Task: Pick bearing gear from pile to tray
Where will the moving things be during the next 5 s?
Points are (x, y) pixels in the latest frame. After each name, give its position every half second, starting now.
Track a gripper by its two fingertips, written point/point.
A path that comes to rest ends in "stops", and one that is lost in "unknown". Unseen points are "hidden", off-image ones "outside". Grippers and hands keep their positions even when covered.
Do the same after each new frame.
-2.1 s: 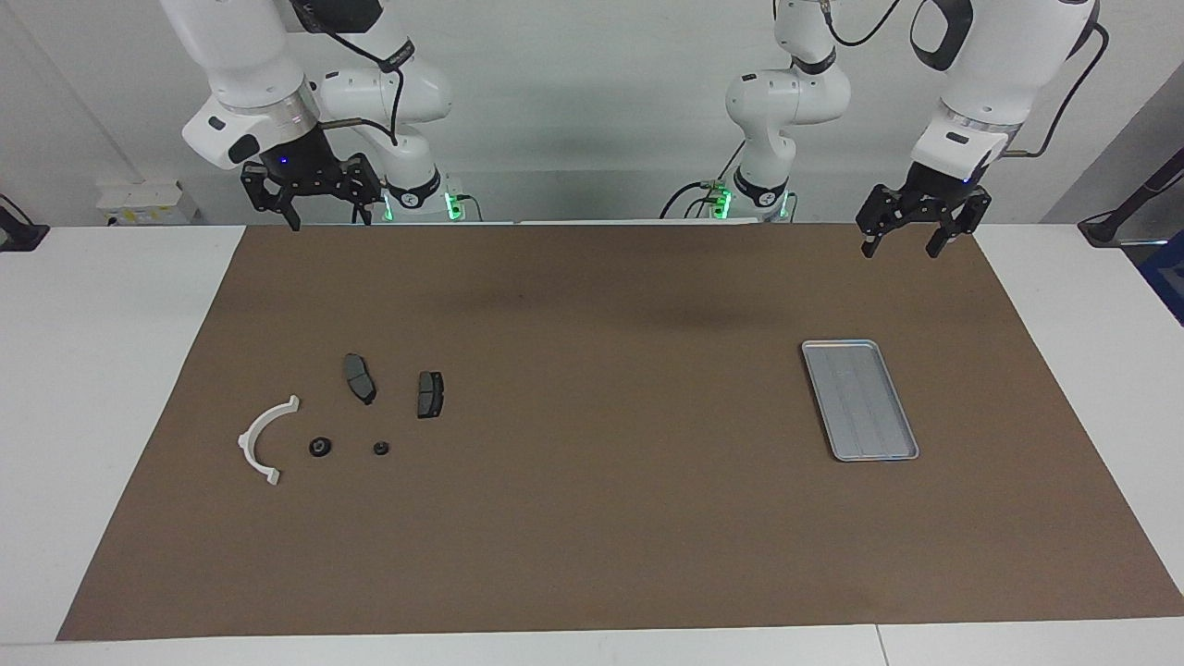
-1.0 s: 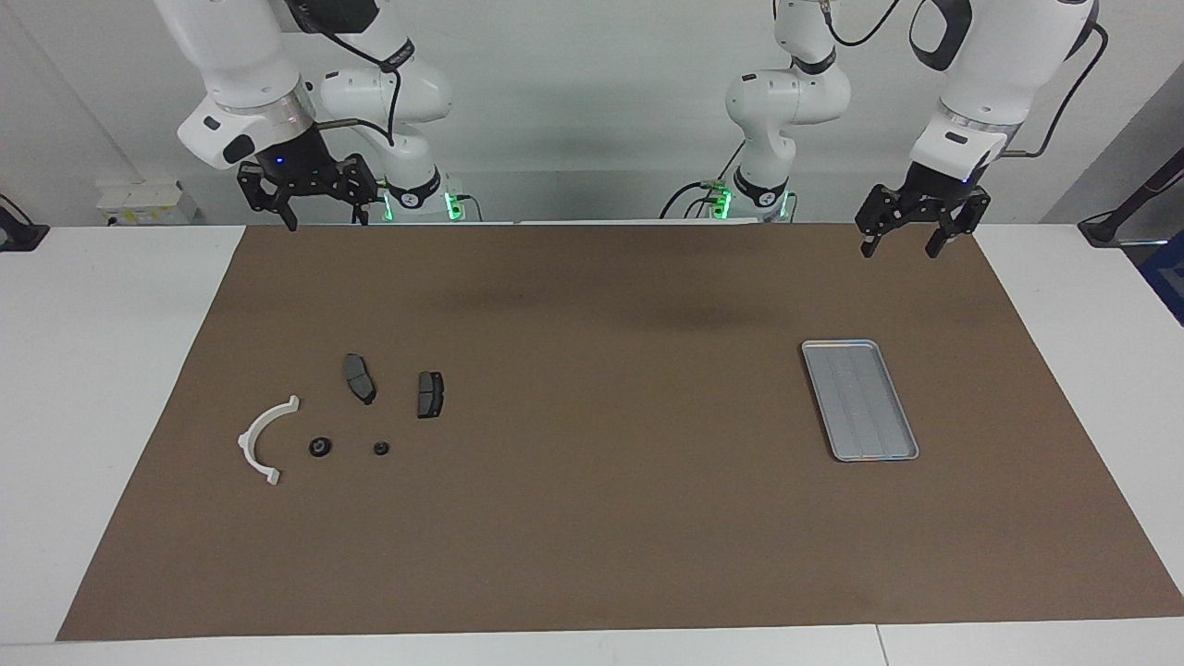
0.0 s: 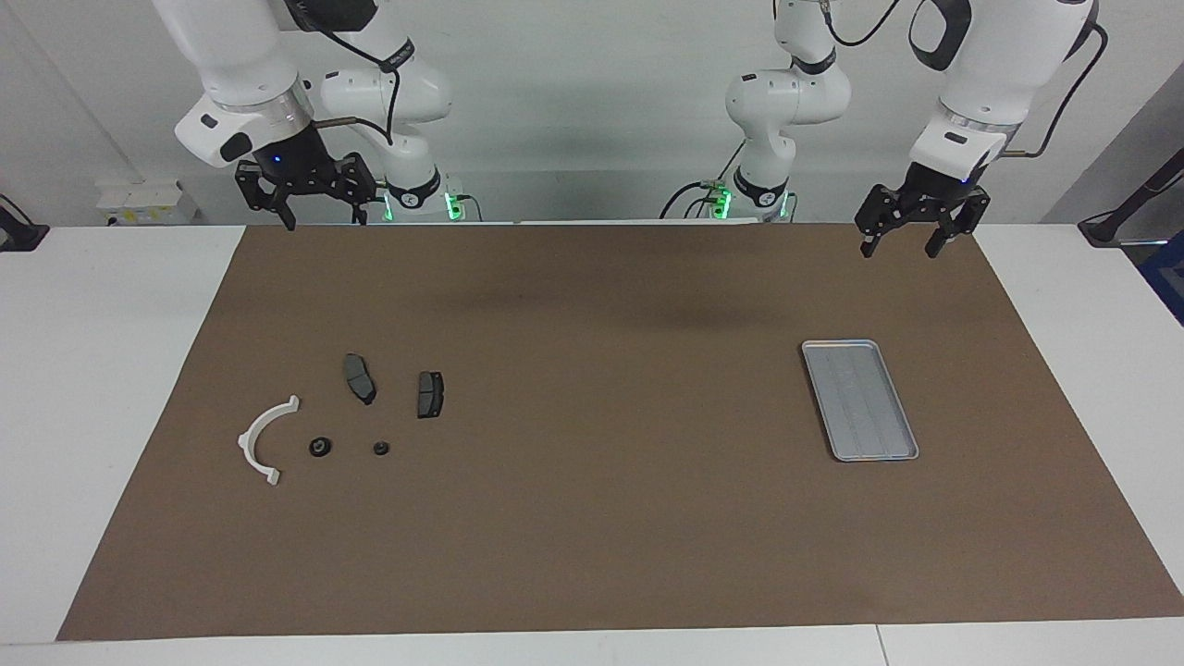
robot's right gripper: (294, 225)/(360, 220) (286, 225)/(352, 221) (269, 227)/(336, 225) (273, 258)/(338, 258) (282, 302)/(345, 301) (299, 352)/(359, 352) (326, 388)/(381, 392) (336, 413)/(388, 421) (342, 428)/(391, 440) (359, 438)/(407, 452) (356, 445)/(404, 458)

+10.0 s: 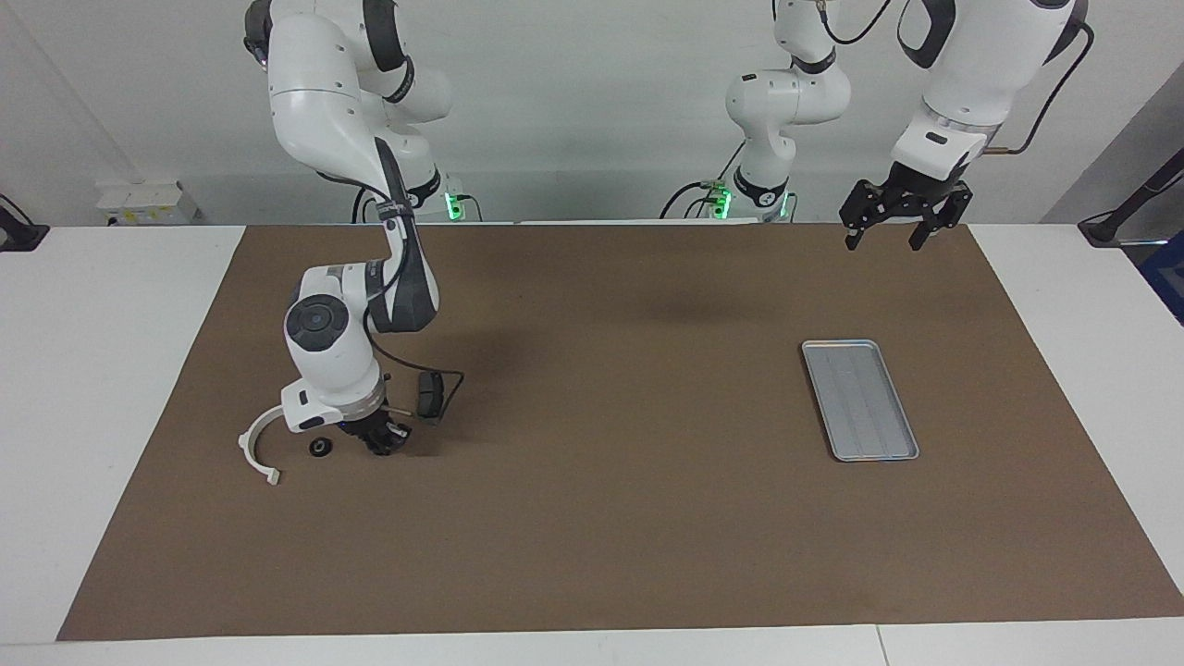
small black bearing gear: (381, 448) (381, 448) (372, 440) (368, 391) (430, 311) (548, 283) (610, 297) (611, 320) (615, 331) stops
robot's right gripper: (372, 445)/(387, 451) (372, 445)/(384, 449) (364, 445)/(377, 449) (353, 386)/(368, 389) (416, 306)/(431, 309) (548, 274)/(561, 279) (607, 297)/(619, 302) (605, 323)/(616, 328) (609, 331)/(619, 337) stops

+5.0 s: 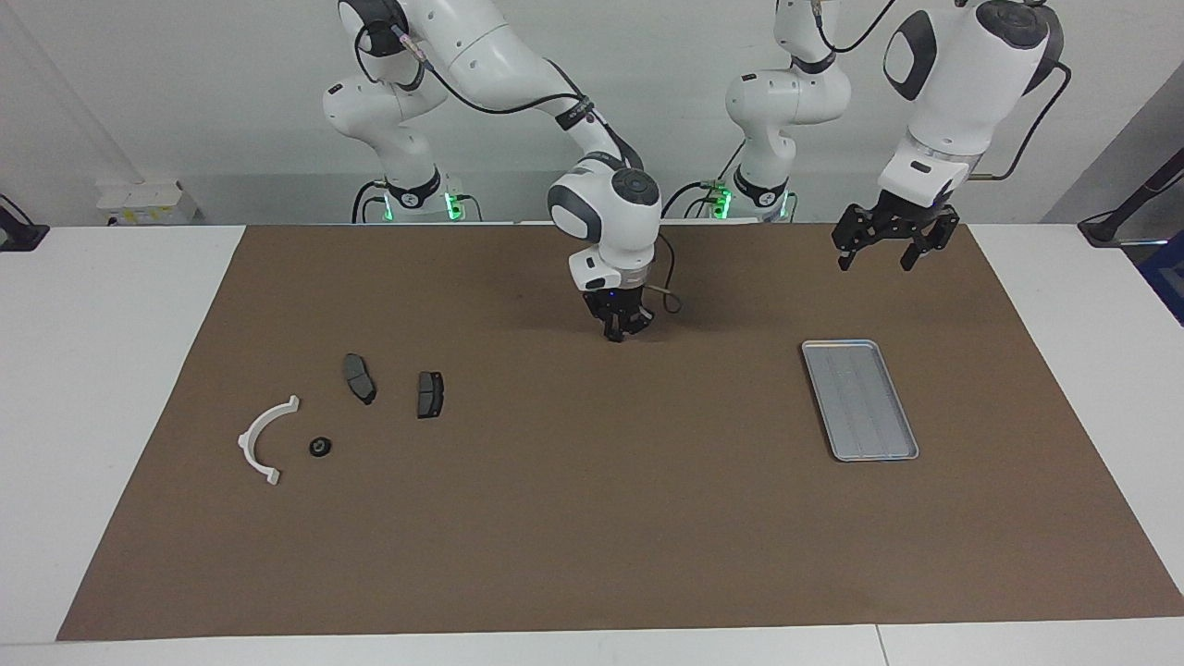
robot's left gripper: (847, 266)/(905, 266) (847, 266)/(905, 266) (846, 267)/(904, 266) (816, 268)/(873, 264) (698, 266)/(752, 258) (635, 319)/(684, 310) (606, 328)/(653, 318) (593, 334)/(638, 326) (591, 334)/(636, 326) (591, 335)/(635, 328) (596, 337)/(626, 332)
robot's right gripper: (608, 336)/(619, 341) (601, 334)/(622, 344) (576, 331)/(617, 353) (493, 329)/(543, 348) (350, 361)/(408, 370) (299, 396)/(355, 404) (296, 421)/(348, 429) (295, 438)/(346, 447) (290, 446)/(339, 456) (299, 449)/(339, 458) (304, 450)/(337, 458)

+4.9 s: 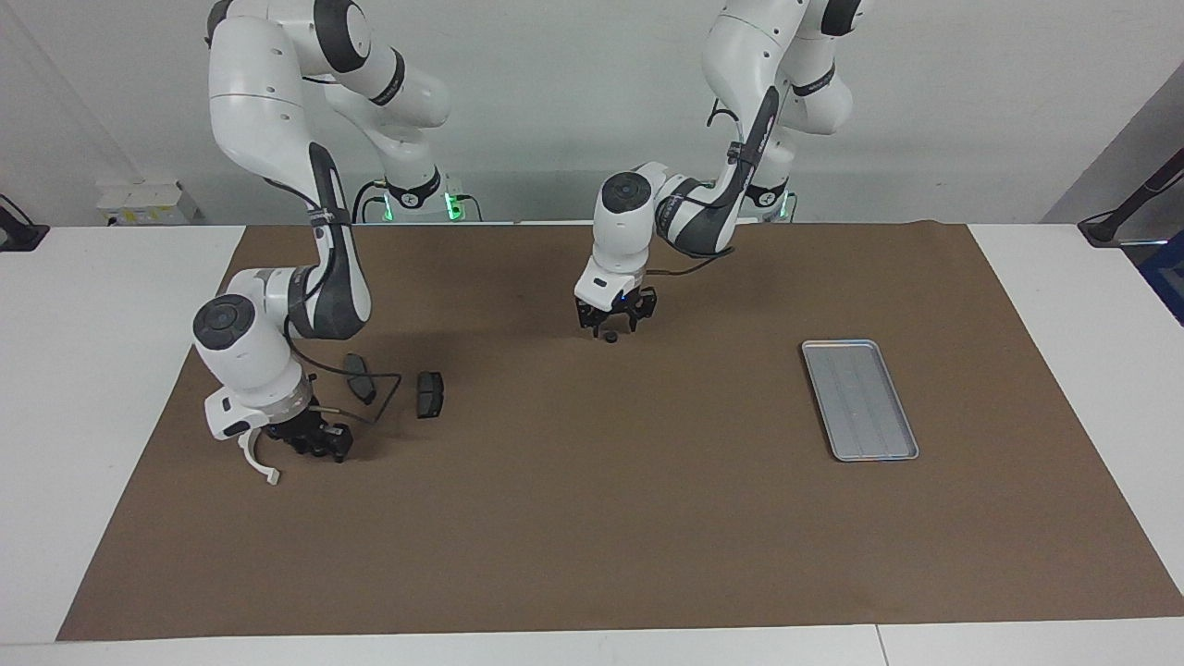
small black bearing gear: (610, 337) (610, 337) (610, 337) (631, 338) (718, 337) (849, 334) (882, 341) (869, 351) (860, 358) (851, 364) (848, 367)
larger black bearing gear: (320, 446) (320, 446) (320, 446) (319, 445) (319, 412) (321, 345) (401, 286) (522, 257) (585, 272) (600, 298) (604, 318)
robot's left gripper: (594, 337)/(629, 331) (597, 337)/(621, 333) (598, 340)/(620, 336) (609, 341)/(621, 339) (738, 335)/(751, 333) (869, 333)/(883, 332) (874, 343)/(887, 343) (866, 351)/(878, 351) (854, 359)/(867, 359) (846, 366)/(858, 366) (846, 367)/(858, 367)
robot's right gripper: (303, 450)/(338, 458) (311, 453)/(332, 458) (312, 453)/(330, 458) (312, 453)/(330, 457) (291, 427)/(311, 431) (298, 350)/(322, 352) (398, 287)/(421, 292) (515, 253)/(534, 261) (583, 277)/(600, 286) (590, 303)/(606, 311) (596, 324)/(612, 332)

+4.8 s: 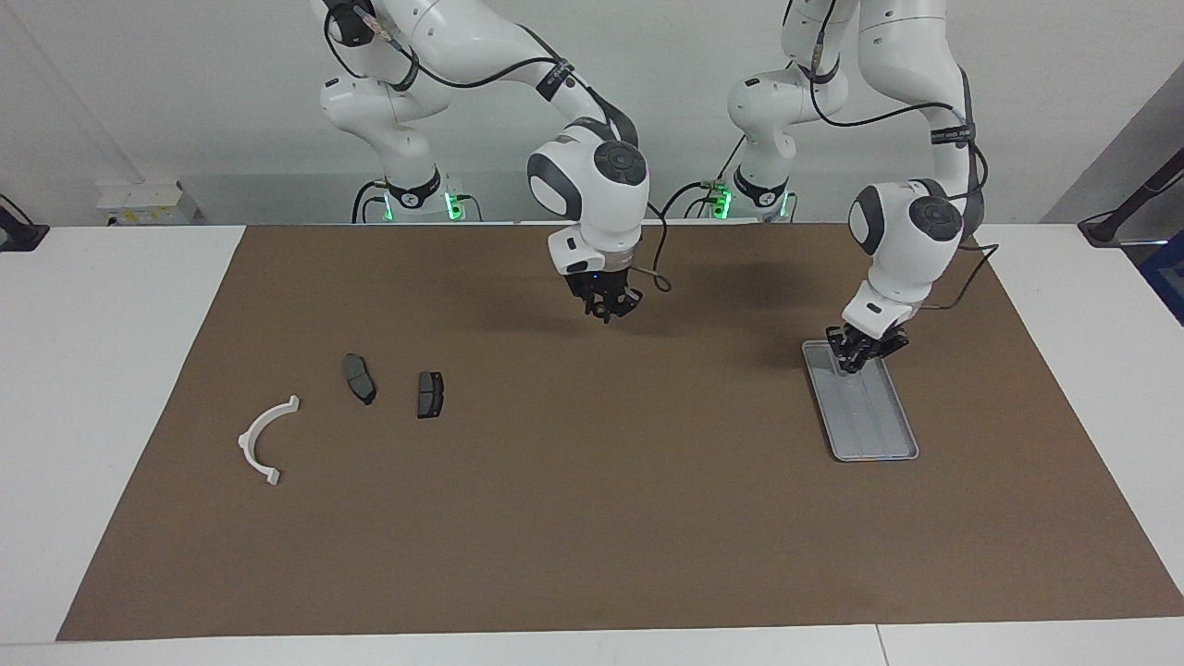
larger black bearing gear: (601, 309) (609, 330) stops
robot's left gripper: (846, 367)/(858, 367) (844, 368)/(856, 368) (840, 369)/(856, 369) (834, 369)/(870, 369) (836, 372)/(872, 372) (767, 367)/(809, 361) (671, 340)/(707, 332) (609, 339)/(645, 333) (606, 353)/(641, 346) (596, 343)/(629, 338) (592, 340)/(625, 335)
robot's right gripper: (590, 314)/(606, 322) (601, 334)/(617, 341) (600, 343)/(615, 350) (599, 343)/(615, 351) (575, 346)/(614, 370) (523, 349)/(566, 376) (408, 338)/(467, 349) (344, 341)/(408, 343) (339, 339)/(403, 340) (319, 326)/(384, 325) (298, 285)/(365, 283)

